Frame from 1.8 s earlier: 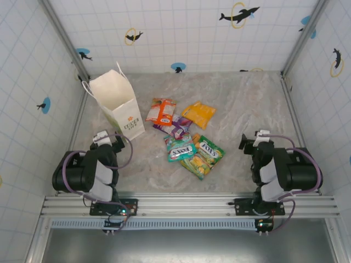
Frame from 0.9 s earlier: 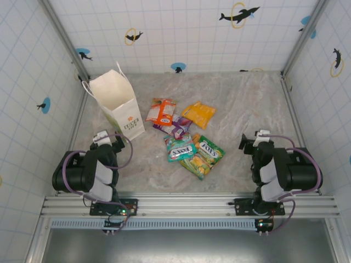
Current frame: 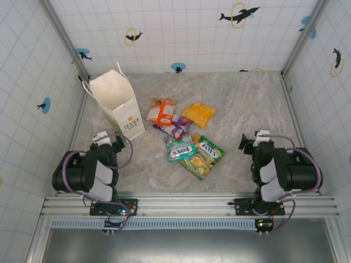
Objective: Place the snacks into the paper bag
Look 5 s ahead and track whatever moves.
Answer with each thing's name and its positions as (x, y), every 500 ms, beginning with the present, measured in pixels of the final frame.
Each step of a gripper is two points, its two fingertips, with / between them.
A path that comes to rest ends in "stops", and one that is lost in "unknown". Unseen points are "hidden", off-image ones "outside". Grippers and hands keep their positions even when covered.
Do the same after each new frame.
white paper bag: (118, 105) (118, 105) (118, 105) (118, 105) (118, 105) (118, 105) (119, 105) (124, 107) (128, 111) stops
robot's left gripper: (97, 139)/(115, 133) (96, 137)/(115, 130) (92, 125)/(108, 116) (94, 108)/(109, 99) (95, 106)/(111, 95) (95, 103)/(105, 94) (100, 102)/(104, 98) (108, 100)/(108, 100) (113, 104)/(113, 104) stops
robot's right gripper: (244, 134)/(263, 137) (243, 134)/(262, 136) (220, 121)/(239, 118) (179, 135)/(194, 124) (158, 126)/(171, 113) (153, 127)/(166, 114) (156, 129)/(168, 117) (165, 128)/(178, 117) (197, 128)/(212, 127) (220, 147)/(229, 152) (214, 159)/(219, 163)

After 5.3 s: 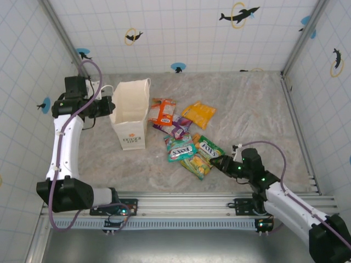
green Fox's candy packet: (202, 157) (202, 157) (202, 157) (200, 144) (191, 120) (162, 79) (150, 88) (138, 97) (129, 105) (132, 109) (134, 112)
orange pouch with silver stripe: (204, 153) (204, 153) (204, 153) (206, 152) (209, 149) stops
robot's left gripper: (115, 106)/(115, 106) (116, 106)/(116, 106) (117, 106)/(117, 106) (116, 106)/(116, 106) (108, 107)/(114, 105) (106, 108)/(111, 106) (106, 108)/(111, 106) (106, 108)/(110, 106) (106, 108)/(110, 107) (106, 109)/(109, 108) (107, 111)/(110, 110)
robot's right gripper: (210, 160)/(216, 165) (208, 159)/(213, 163) (207, 158)/(210, 161) (210, 152)/(211, 152) (198, 120)/(199, 120) (168, 80)/(169, 80) (132, 68)/(134, 68) (127, 85)/(128, 85) (122, 85)/(129, 82) (140, 101)/(148, 97) (177, 138)/(183, 137)

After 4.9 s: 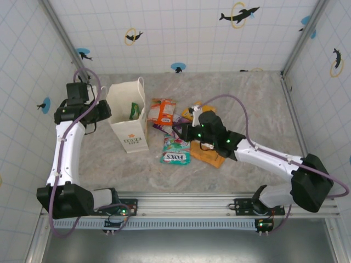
teal Fox's candy packet: (176, 150) (176, 150) (176, 150) (178, 148) (180, 147) (182, 145) (174, 114) (139, 67) (130, 78) (133, 93) (135, 108)
robot's right gripper: (172, 127)/(179, 126) (189, 161)/(196, 162) (187, 159)/(192, 162) (184, 150)/(189, 153) (180, 147)/(181, 147) (184, 143)/(185, 144) (176, 116)/(178, 116) (143, 74)/(145, 73) (132, 82)/(134, 82) (132, 88)/(134, 88) (125, 95)/(133, 92)

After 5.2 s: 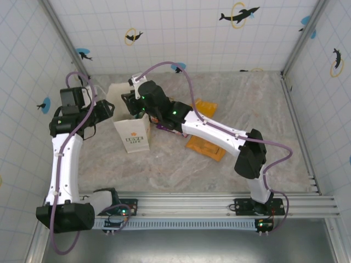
orange pouch with silver stripe: (208, 141) (208, 141) (208, 141) (208, 141) (208, 141) (206, 140) (198, 130) (186, 107) (173, 84) (153, 82) (132, 84)
robot's left gripper: (105, 110)/(113, 106) (106, 118)/(114, 114) (107, 120)/(115, 116) (108, 120)/(116, 116) (108, 119)/(116, 115) (108, 118)/(115, 114) (108, 118)/(115, 115) (108, 117)/(115, 114) (108, 116)/(114, 112) (109, 114)/(112, 112) (110, 113)/(112, 112)
robot's right gripper: (123, 96)/(131, 93) (140, 106)/(148, 102) (199, 129)/(206, 130) (227, 135)/(233, 139) (225, 137)/(230, 141) (218, 137)/(221, 139) (220, 128)/(220, 128) (216, 104)/(216, 104) (183, 76)/(183, 76) (135, 64)/(135, 64) (122, 78)/(122, 78)

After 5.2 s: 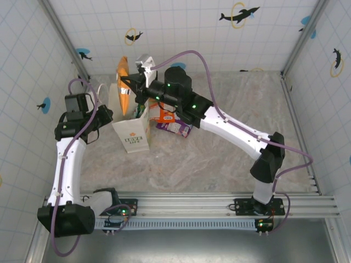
orange pouch with silver stripe: (123, 85) (122, 102) (122, 111) stops
purple snack packet: (176, 124) (176, 124) (176, 124) (176, 124) (176, 124) (175, 123) (175, 123) (179, 120) (190, 113) (170, 88) (139, 71)
robot's right gripper: (122, 78)/(122, 78) (117, 86)/(124, 79) (134, 94)/(142, 87) (178, 114)/(185, 113) (189, 123)/(196, 127) (186, 125)/(192, 131) (184, 124)/(186, 126) (186, 120)/(186, 120) (195, 115)/(195, 115) (172, 87)/(172, 87) (140, 74)/(140, 74)

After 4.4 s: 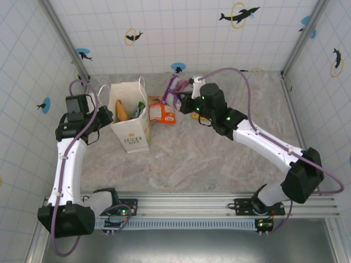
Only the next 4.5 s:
purple snack packet: (176, 92) (145, 74) (131, 75) (130, 92) (128, 100) (129, 112) (130, 114) stops
robot's right gripper: (178, 94)/(178, 94) (144, 74)/(145, 74) (131, 76)/(131, 76) (131, 94)/(131, 94) (129, 98)/(129, 98) (124, 100)/(131, 94) (164, 103)/(173, 100) (152, 91)/(163, 90) (147, 89)/(156, 89) (146, 94)/(150, 94)

